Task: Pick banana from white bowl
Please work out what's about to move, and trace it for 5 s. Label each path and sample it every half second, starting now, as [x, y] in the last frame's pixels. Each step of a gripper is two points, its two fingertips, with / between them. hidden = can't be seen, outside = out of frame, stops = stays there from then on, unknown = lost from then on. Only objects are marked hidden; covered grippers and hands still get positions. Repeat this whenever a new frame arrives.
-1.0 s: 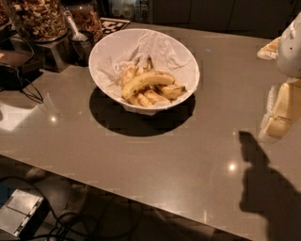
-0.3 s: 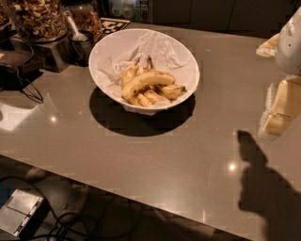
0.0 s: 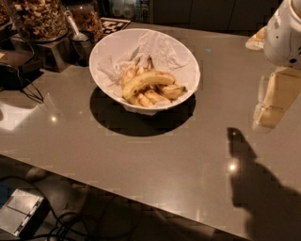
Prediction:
robot gripper: [260, 130]/[247, 46] [252, 124]/[233, 39] [233, 111]/[208, 32] [208, 96]/[178, 23] [183, 81]/[148, 15] [175, 81]/[142, 17] [165, 79]/[138, 27] [156, 78]/[136, 42] [151, 82]/[136, 57] [150, 88]/[137, 68] [149, 92]/[138, 74]

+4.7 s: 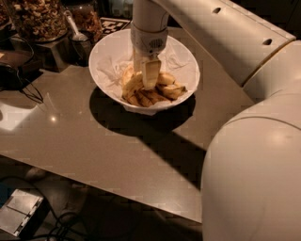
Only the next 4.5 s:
yellow banana: [148, 81] [148, 81] [148, 81] [152, 75] [157, 70] [162, 65] [167, 62] [175, 63] [183, 65] [188, 66]
robot gripper: [149, 89]/[137, 71] [149, 94]/[139, 76] [148, 92]/[141, 79] [151, 84]/[145, 72] [156, 78]/[150, 64] [162, 74]/[156, 58] [167, 72]/[164, 53] [176, 73]/[174, 53] [184, 75]/[184, 52] [190, 77]/[190, 52]

